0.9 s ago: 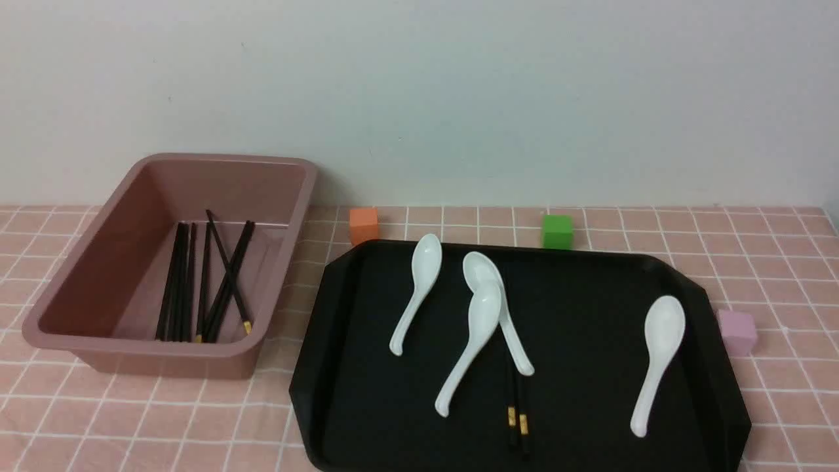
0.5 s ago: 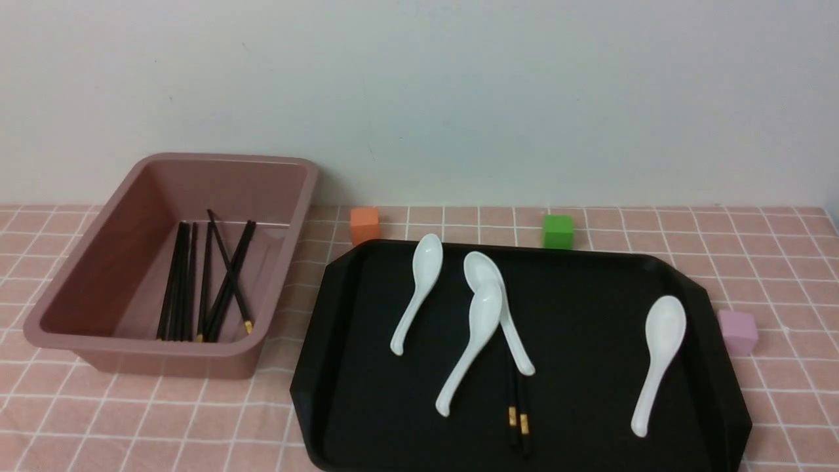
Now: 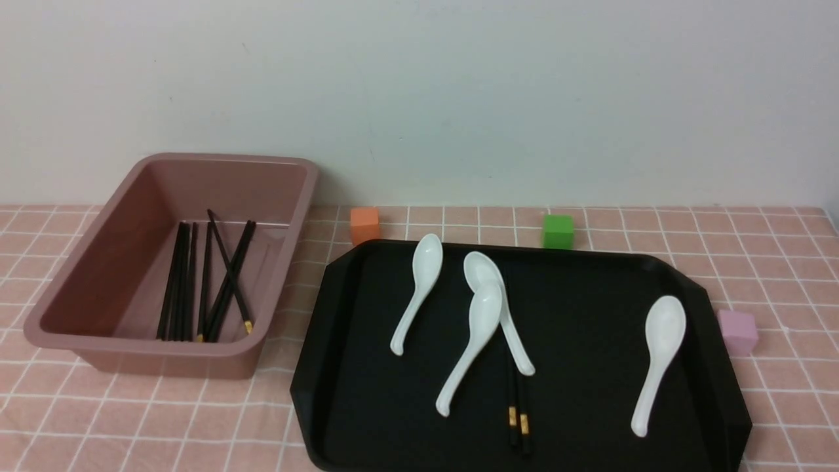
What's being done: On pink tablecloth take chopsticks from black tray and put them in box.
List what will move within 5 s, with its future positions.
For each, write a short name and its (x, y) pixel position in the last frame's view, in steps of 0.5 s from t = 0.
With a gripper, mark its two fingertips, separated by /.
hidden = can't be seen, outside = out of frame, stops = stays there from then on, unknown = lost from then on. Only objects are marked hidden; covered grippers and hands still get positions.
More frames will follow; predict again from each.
black chopsticks with gold bands: (513, 359) (513, 359) (513, 359) (513, 359) (513, 359) (513, 359) (513, 359) (524, 354) (536, 334) (526, 306) (379, 233)
white ceramic spoon: (498, 311) (498, 311) (498, 311) (498, 311) (498, 311) (498, 311) (498, 311) (509, 310) (521, 307) (528, 309) (528, 309)
white ceramic spoon: (472, 346) (472, 346) (472, 346) (472, 346) (472, 346) (472, 346) (472, 346) (475, 346) (477, 345) (489, 351) (489, 351)
robot's left gripper: outside outside (80, 439)/(87, 432) (260, 378)/(260, 378) outside (531, 409)/(551, 414) (514, 408)/(554, 421) (514, 408)/(527, 413) (515, 387)/(530, 393) (517, 355)/(534, 362) (324, 284)/(341, 289)

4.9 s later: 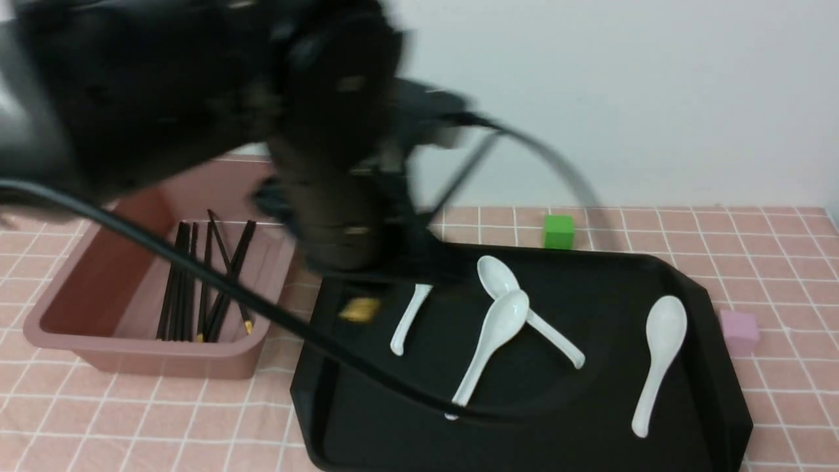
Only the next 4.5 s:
black chopsticks with gold bands: (421, 233) (213, 231) (175, 252) (180, 278) stops
robot's left gripper: (390, 285)/(407, 291) (177, 265)/(192, 265) (158, 272)/(184, 271) (133, 161)/(141, 160) (51, 350)/(51, 350) outside (15, 463)/(15, 463) outside stops

